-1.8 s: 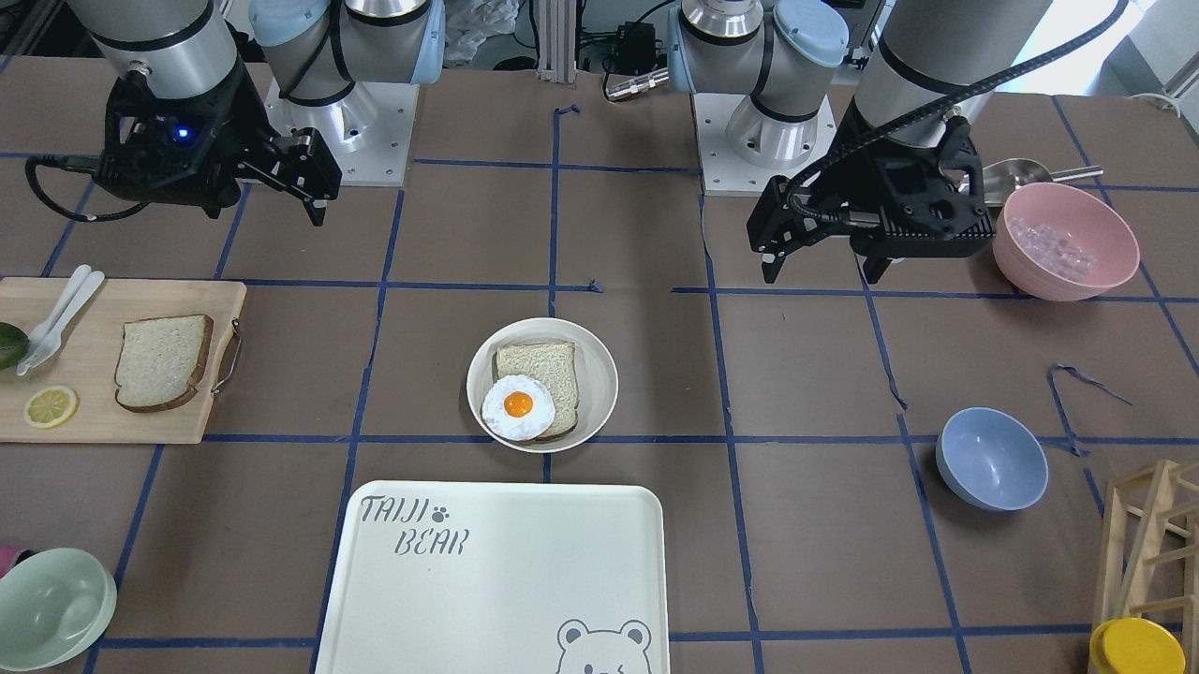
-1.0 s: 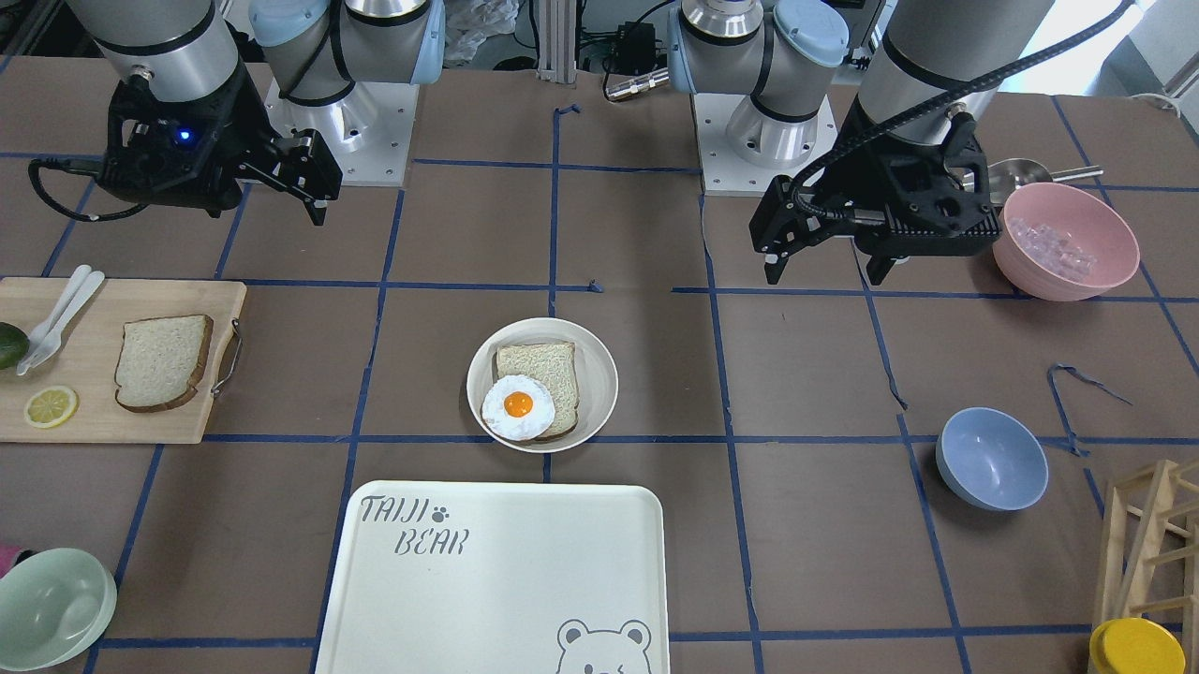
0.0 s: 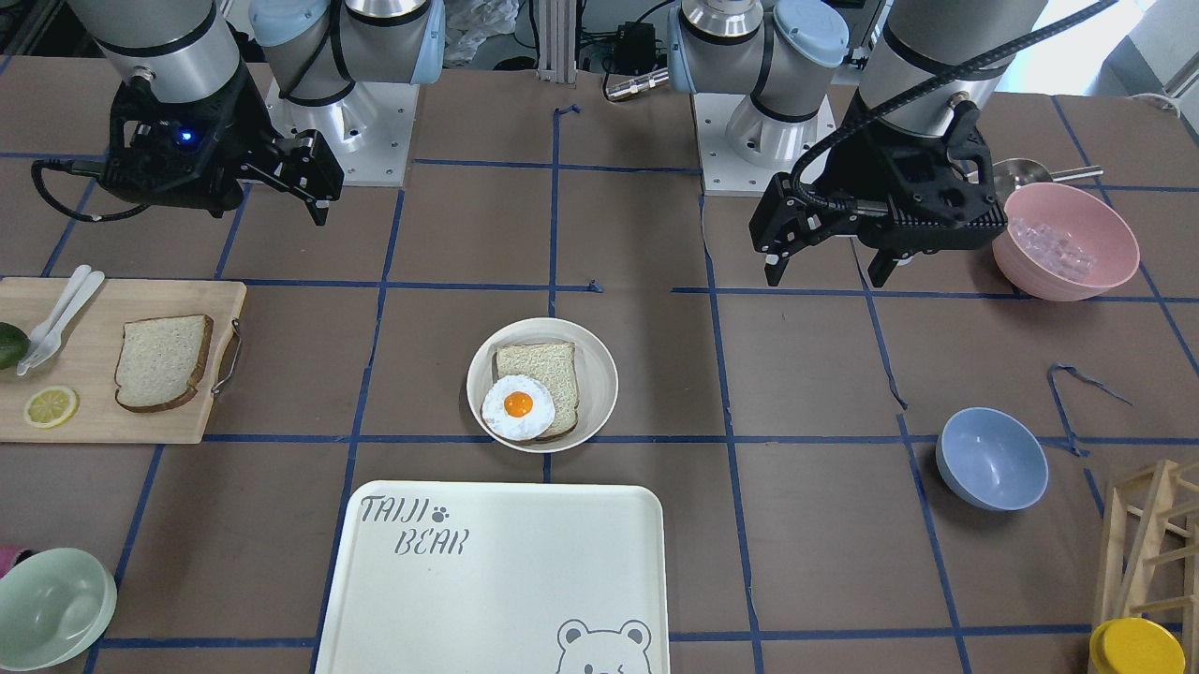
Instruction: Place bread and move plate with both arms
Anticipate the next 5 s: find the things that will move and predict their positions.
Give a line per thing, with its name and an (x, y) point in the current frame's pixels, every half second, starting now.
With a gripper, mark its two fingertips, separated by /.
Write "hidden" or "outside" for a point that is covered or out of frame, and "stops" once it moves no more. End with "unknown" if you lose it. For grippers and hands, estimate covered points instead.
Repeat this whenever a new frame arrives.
robot's right gripper: (320, 219)/(226, 211) (319, 219)/(226, 211) (319, 220)/(225, 213) (312, 225)/(219, 217) (259, 249)/(169, 237) (215, 308)/(136, 291) (203, 367)/(144, 351) (208, 393)/(161, 379) (206, 396)/(166, 383) (199, 395)/(165, 384) (190, 391)/(176, 386)

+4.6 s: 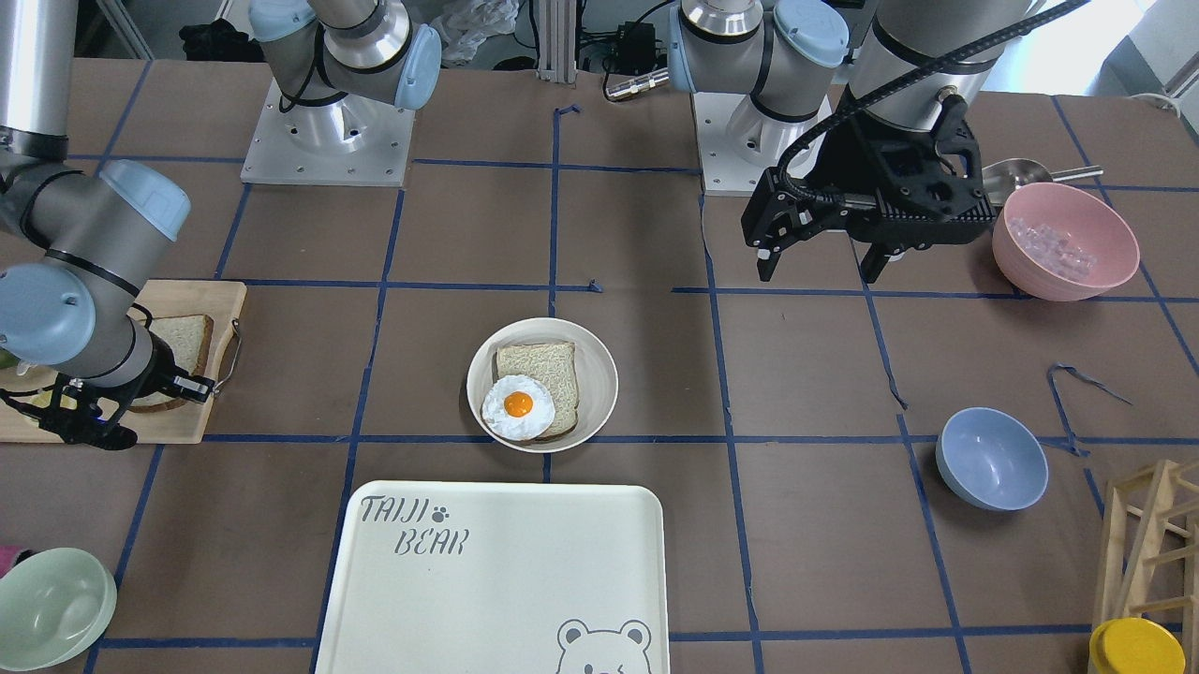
bread slice with dark crust: (163, 361) (162, 358) (157, 345) (174, 321) (261, 322) (409, 347) (503, 366) (530, 375) stops
robot's right gripper: (198, 395)/(165, 384) (187, 389)/(180, 387) (174, 366)/(168, 364) (133, 330)/(127, 328) (274, 334)/(269, 331) (443, 363)/(439, 360) (513, 369)/(509, 366) (530, 378)/(526, 376) (539, 385)/(533, 381) (562, 390)/(544, 379) (551, 386)/(518, 372)

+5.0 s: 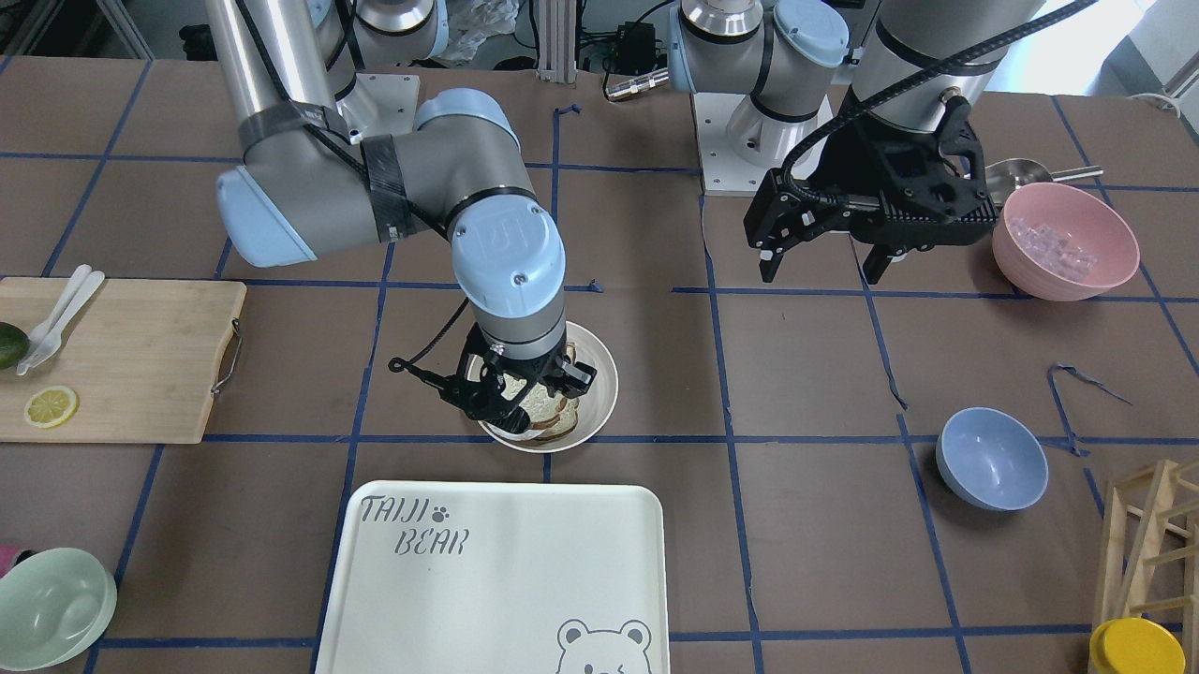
bread slice with dark crust: (530, 382) (530, 382) (530, 382) (530, 382) (530, 382) (530, 382) (530, 382) (528, 384) (523, 392) (518, 399) (507, 469)
round white plate: (541, 384) (541, 384) (541, 384) (541, 384) (541, 384) (541, 384) (541, 384) (540, 386) (535, 394) (531, 401) (520, 469)
pale bread slice: (536, 388) (536, 388) (536, 388) (536, 388) (536, 388) (536, 388) (536, 388) (534, 390) (530, 399) (525, 407) (514, 475)
robot's left gripper: (863, 277)/(769, 276) (862, 276)/(768, 276) (806, 295)/(718, 297) (721, 337)/(648, 341) (682, 357)/(619, 361) (655, 368)/(596, 373) (635, 373)/(593, 377) (604, 374)/(600, 374) (600, 378)/(597, 378) (603, 385)/(600, 386) (600, 436)/(597, 436)
robot's right gripper: (551, 386)/(518, 372) (444, 366)/(365, 340) (362, 323)/(269, 308) (301, 288)/(203, 279) stops

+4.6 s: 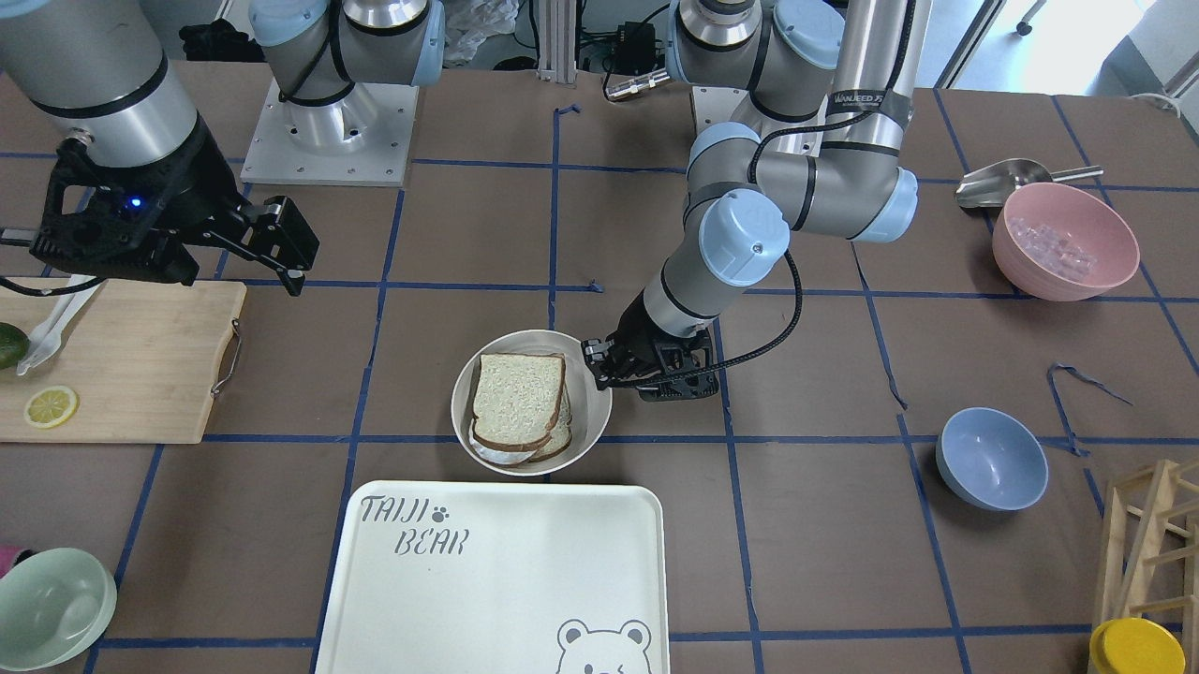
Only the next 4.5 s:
bread slice with dark crust: (517, 401) (505, 483) (493, 565) (487, 612) stops
round white plate: (530, 403) (517, 482) (505, 561) (497, 606) stops
pale bread slice: (525, 408) (512, 489) (499, 570) (492, 615) stops
robot's left gripper: (604, 389)/(601, 389) (597, 451)/(594, 451) (585, 551)/(582, 552) (579, 587)/(576, 587) (587, 592)/(571, 596) (675, 558)/(619, 566) (791, 454)/(718, 451) (844, 345)/(765, 340) (857, 300)/(770, 295) (860, 284)/(766, 279)
robot's right gripper: (296, 287)/(198, 278) (296, 287)/(198, 278) (296, 287)/(198, 278) (291, 288)/(193, 277) (282, 289)/(183, 276) (283, 294)/(184, 281) (283, 295)/(184, 283) (298, 301)/(204, 289) (295, 288)/(200, 276) (310, 223)/(213, 218)

